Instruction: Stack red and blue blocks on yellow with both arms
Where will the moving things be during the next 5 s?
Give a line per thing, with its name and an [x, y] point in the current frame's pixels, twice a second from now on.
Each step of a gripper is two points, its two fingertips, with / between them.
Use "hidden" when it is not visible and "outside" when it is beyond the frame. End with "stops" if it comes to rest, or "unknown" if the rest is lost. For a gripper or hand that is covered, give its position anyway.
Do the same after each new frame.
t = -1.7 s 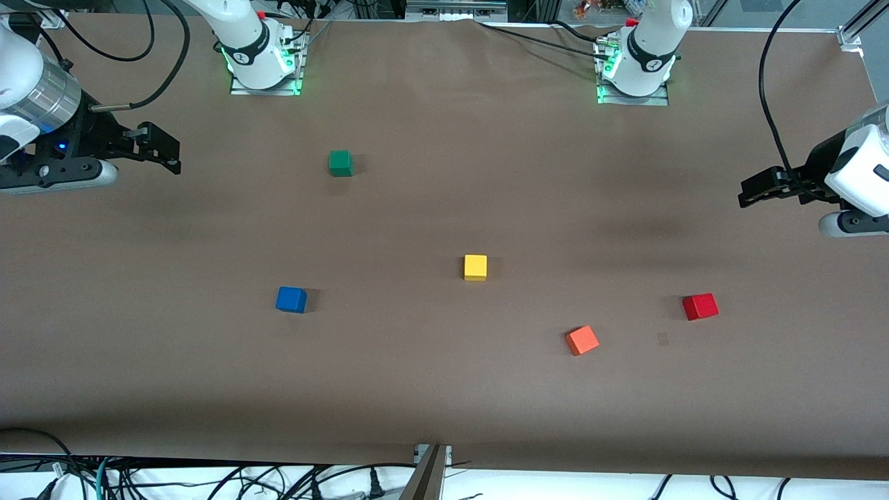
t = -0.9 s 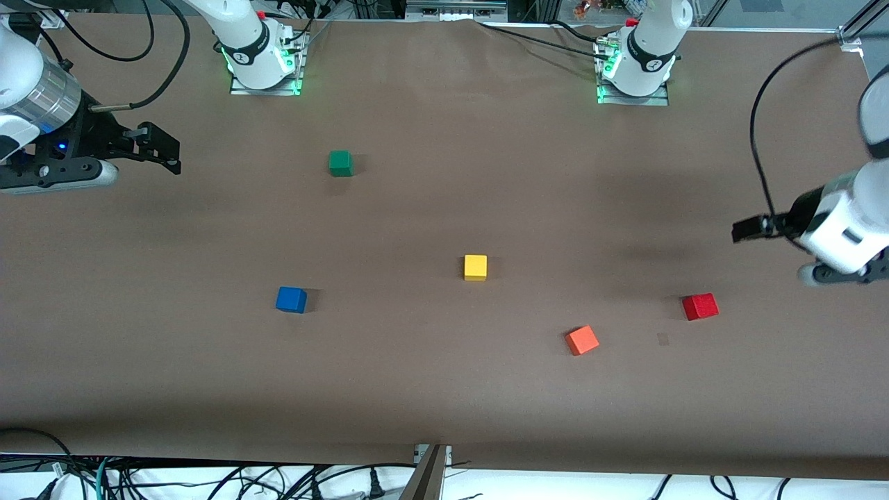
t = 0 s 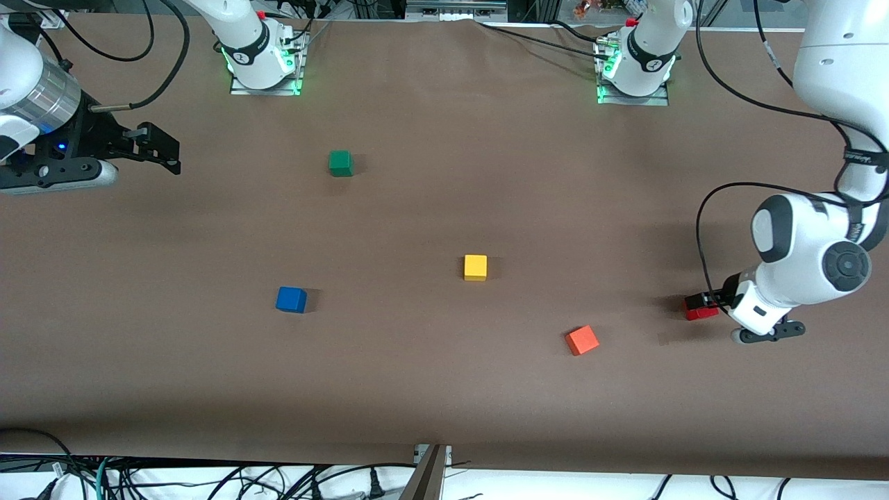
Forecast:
red block: [700, 307] [700, 307] [701, 314] [598, 292] [503, 262] [479, 256] [477, 259] [476, 260] hidden [476, 260] [476, 260]
robot's left gripper: [689, 306]/[726, 300] [682, 304]/[716, 298] [687, 309]/[707, 305] [607, 299]/[630, 298] [483, 245]/[507, 246] [463, 245]/[486, 247] [461, 249]/[483, 252] [465, 252]/[487, 255] [457, 257]/[495, 260] [512, 301]/[557, 296] [636, 283]/[689, 272]
robot's right gripper: [119, 176]/[176, 170] [119, 176]/[176, 170] [119, 176]/[176, 170] [119, 176]/[176, 171] [122, 185]/[180, 178] [129, 226]/[185, 220] [144, 240]/[198, 234] [190, 266]/[237, 255] [218, 287]/[260, 279] [257, 293]/[292, 295] [266, 299]/[299, 302]

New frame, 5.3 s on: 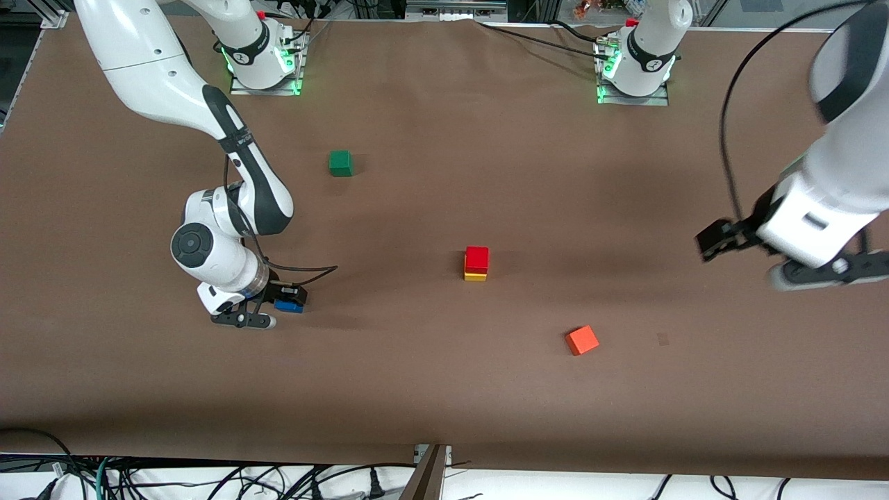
blue block: [289, 300] [322, 284] hidden hidden [478, 247] stops
robot's left gripper: [702, 256]/[762, 250] [739, 197]/[795, 189] [726, 192]/[781, 185] [727, 194]/[781, 188] [732, 198]/[786, 191] [731, 198]/[785, 192] [728, 199]/[782, 193] stops
robot's right gripper: [272, 300]/[299, 302] [306, 290]/[328, 290] [396, 237]/[420, 238] [459, 236]/[483, 238] [467, 248]/[490, 249] [466, 252]/[489, 252] [465, 254]/[488, 254] [461, 254]/[493, 254] [443, 260]/[485, 264] [330, 254]/[375, 264] [231, 211]/[278, 213]

